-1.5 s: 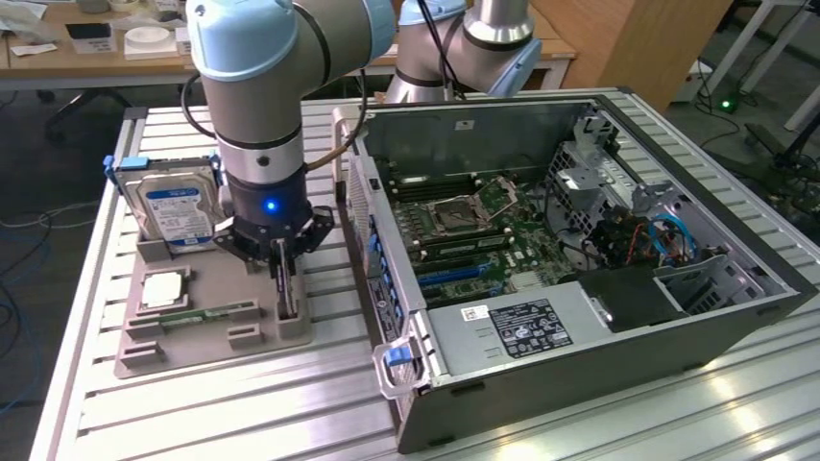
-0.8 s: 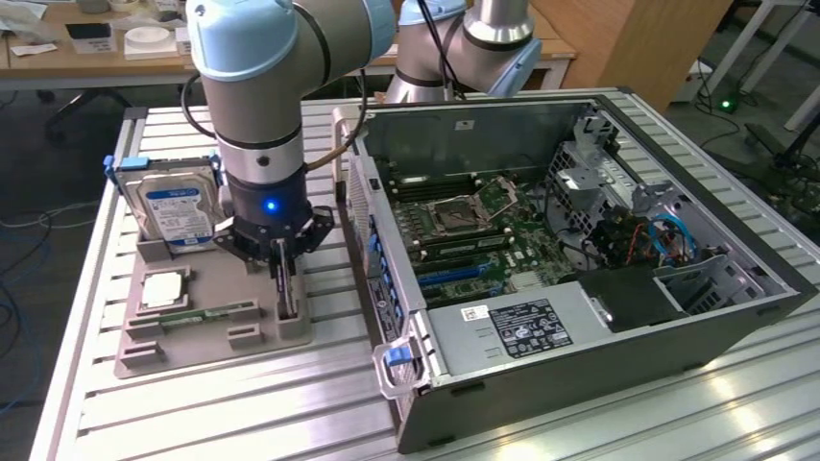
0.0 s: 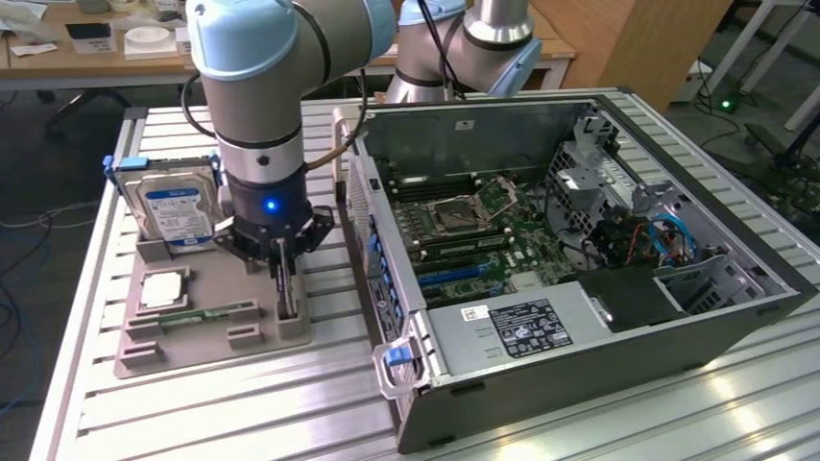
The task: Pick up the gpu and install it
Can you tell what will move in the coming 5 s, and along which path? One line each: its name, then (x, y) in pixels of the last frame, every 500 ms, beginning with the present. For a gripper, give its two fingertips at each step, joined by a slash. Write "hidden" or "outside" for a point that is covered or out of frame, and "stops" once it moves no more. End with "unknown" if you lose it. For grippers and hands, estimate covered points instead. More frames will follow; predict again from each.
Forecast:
graphics card: (284, 270) (282, 262) (280, 254) (277, 244) (275, 234) (272, 222) (270, 207) (267, 191) (265, 175) (263, 163) (261, 155)
gripper: (290, 270)/(275, 273) (289, 264)/(274, 266) (287, 254)/(272, 257) (285, 244)/(270, 246) (284, 232)/(268, 234) (281, 218)/(265, 220) (279, 204)/(262, 206) (277, 188)/(259, 190) (274, 174)/(256, 175) (272, 162)/(254, 164) (271, 158)/(253, 160)

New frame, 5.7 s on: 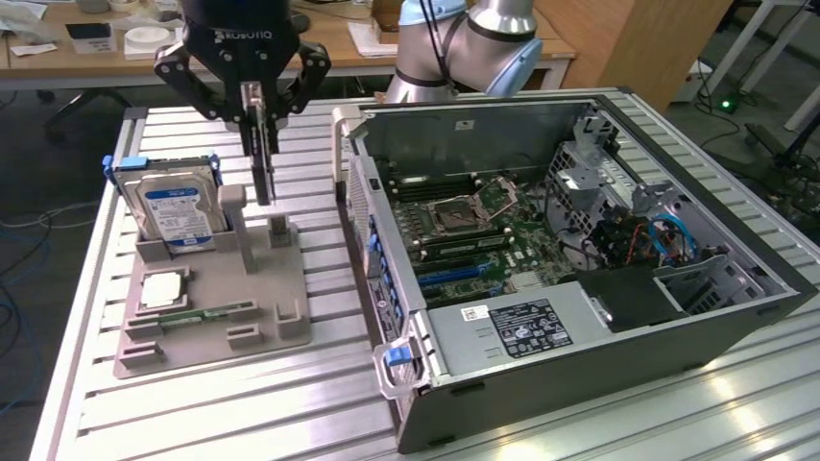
graphics card: (259, 145) (270, 144) (282, 143) (294, 142) (305, 141) (316, 140) (326, 139) (337, 139) (346, 138) (355, 138) (363, 137)
gripper: (270, 149)/(251, 151) (271, 148)/(252, 150) (280, 148)/(261, 149) (296, 146)/(277, 148) (312, 145)/(293, 147) (325, 144)/(307, 145) (336, 143)/(318, 145) (345, 143)/(327, 144) (347, 144)/(330, 145) (355, 145)/(337, 146) (365, 144)/(348, 145)

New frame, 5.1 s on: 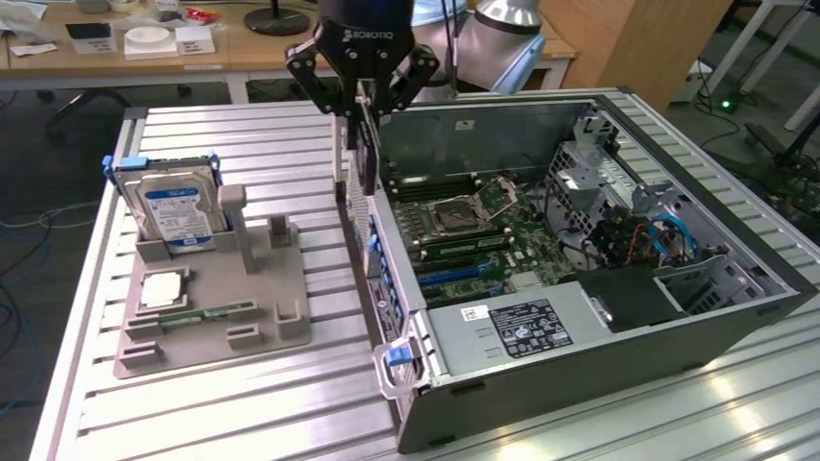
graphics card: (365, 137) (390, 135) (411, 134) (431, 133) (451, 131) (467, 130) (480, 129) (493, 129) (507, 127) (520, 126) (528, 125)
gripper: (369, 144)/(352, 145) (390, 142)/(373, 143) (410, 141)/(394, 141) (431, 139)/(415, 140) (449, 137)/(434, 138) (463, 136)/(449, 137) (476, 136)/(461, 137) (490, 135)/(476, 136) (505, 135)/(491, 136) (519, 134)/(506, 135) (530, 134)/(517, 136)

